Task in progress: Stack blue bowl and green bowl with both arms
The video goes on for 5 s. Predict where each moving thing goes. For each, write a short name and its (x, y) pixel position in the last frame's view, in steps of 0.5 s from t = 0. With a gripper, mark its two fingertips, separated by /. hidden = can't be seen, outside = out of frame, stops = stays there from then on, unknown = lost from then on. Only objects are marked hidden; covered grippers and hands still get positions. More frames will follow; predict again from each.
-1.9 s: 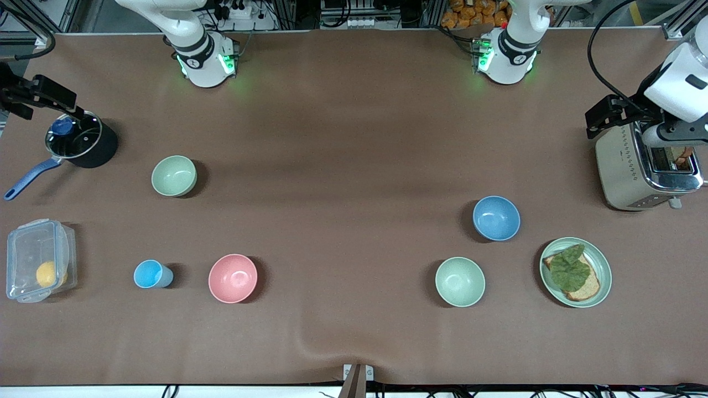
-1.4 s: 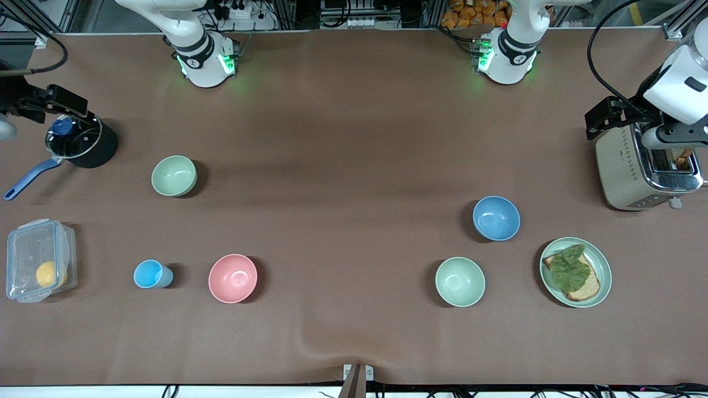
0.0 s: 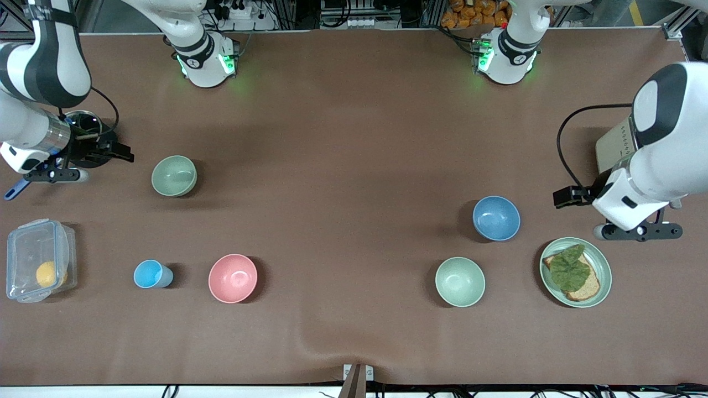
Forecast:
green bowl: (174, 176) (174, 176) (174, 176) (174, 176) (185, 183) (207, 185) (259, 177) (307, 167) (342, 157) (363, 155) (366, 158)
robot's left gripper: (558, 205)/(600, 204) (545, 220)/(583, 219) (538, 224)/(573, 223) (537, 224)/(572, 222) (537, 224)/(572, 222) (537, 224)/(572, 222) (524, 229)/(558, 229) (510, 221)/(541, 221) (500, 225)/(529, 225) (505, 224)/(517, 224) (510, 224)/(513, 224)
robot's right gripper: (100, 160)/(131, 159) (116, 168)/(145, 167) (130, 182)/(156, 182) (146, 186)/(160, 186) (159, 188)/(161, 188) (188, 184)/(189, 184) (241, 176)/(243, 176) (291, 161)/(292, 161) (325, 150)/(326, 150) (347, 150)/(348, 151) (339, 156)/(351, 162)

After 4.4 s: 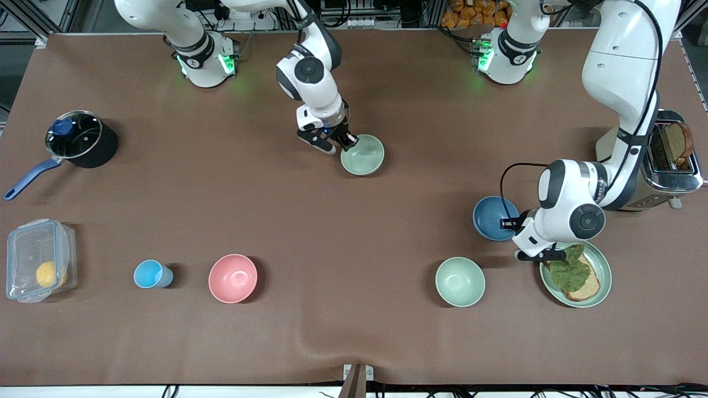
blue bowl: (496, 218) (494, 222) (493, 225) (480, 224) (433, 197) (391, 175) (369, 163) (362, 161) stops
robot's left gripper: (504, 225)/(520, 224) (510, 224)/(513, 224) (510, 226)/(513, 226) (500, 224)/(501, 224) (458, 199)/(460, 199) (408, 172)/(410, 172) (382, 159)/(384, 159) stops
robot's right gripper: (346, 148)/(347, 149) (341, 155)/(350, 160) (334, 150)/(357, 164) (328, 150)/(347, 169) (330, 150)/(341, 175) (331, 157)/(337, 183) (336, 156)/(342, 181) stops

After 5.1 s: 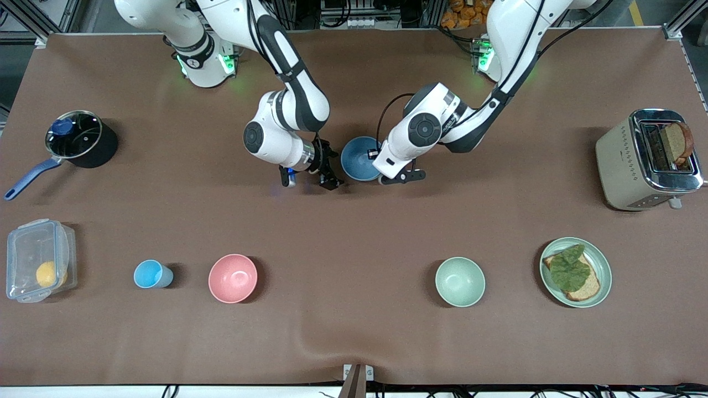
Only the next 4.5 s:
robot's left gripper: (381, 157)/(383, 157) (375, 155)/(398, 151) (427, 199)/(458, 190) (504, 215)/(538, 204) (536, 209)/(574, 198) (587, 171)/(632, 162) (588, 135)/(637, 131) (597, 130)/(648, 130) (608, 127)/(658, 127) (610, 127)/(660, 126)
robot's right gripper: (337, 156)/(342, 182) (337, 156)/(342, 182) (329, 160)/(336, 185) (292, 168)/(302, 194) (253, 175)/(265, 201) (189, 174)/(207, 201) (132, 165)/(157, 188) (100, 134)/(132, 155) (63, 102)/(102, 119) (28, 92)/(71, 102)

